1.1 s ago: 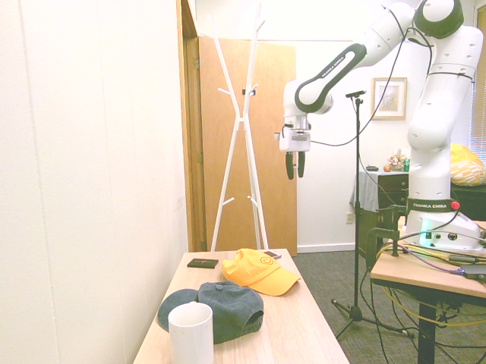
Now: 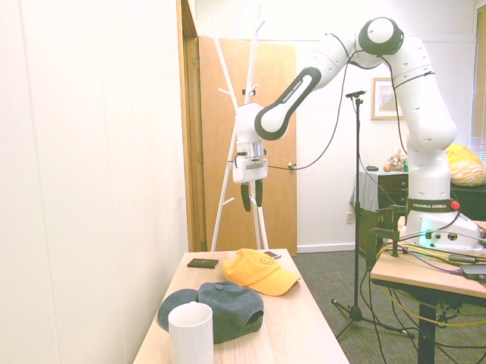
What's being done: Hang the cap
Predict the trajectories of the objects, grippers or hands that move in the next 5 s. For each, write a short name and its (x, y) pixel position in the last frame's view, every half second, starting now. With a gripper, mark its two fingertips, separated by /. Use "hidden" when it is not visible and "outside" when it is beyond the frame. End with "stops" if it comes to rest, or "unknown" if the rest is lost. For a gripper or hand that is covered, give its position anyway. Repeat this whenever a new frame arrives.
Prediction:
yellow smiley-face cap: (259, 272) (259, 272) (259, 272) (259, 272) (259, 273) (256, 270) (251, 266) (237, 233) (243, 196) (254, 162) (263, 136)
robot gripper: (248, 211)/(259, 206) (234, 240)/(246, 232) (232, 260)/(244, 251) (233, 261)/(243, 253) (236, 261)/(242, 254) (236, 258)/(240, 255) (235, 252)/(238, 249) (232, 213)/(235, 211) (240, 176)/(243, 174) (252, 142)/(255, 140) (261, 117)/(264, 115)

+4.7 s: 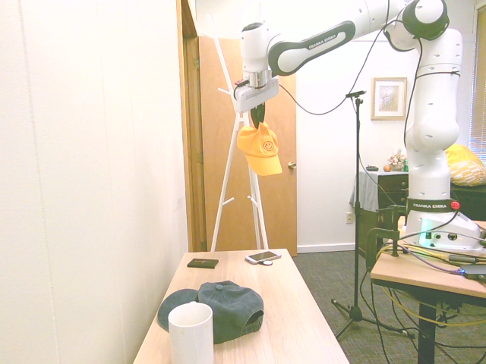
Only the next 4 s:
yellow smiley-face cap: (259, 149) (266, 128) (270, 112) (261, 108) (252, 105) (252, 107) (254, 111) (256, 115) (257, 117)
robot gripper: (257, 129)/(260, 127) (263, 109)/(266, 107) (267, 93)/(270, 90) (258, 90)/(261, 88) (249, 87)/(252, 85) (247, 92)/(251, 88) (246, 98)/(252, 94) (246, 105)/(253, 99) (239, 115)/(252, 108)

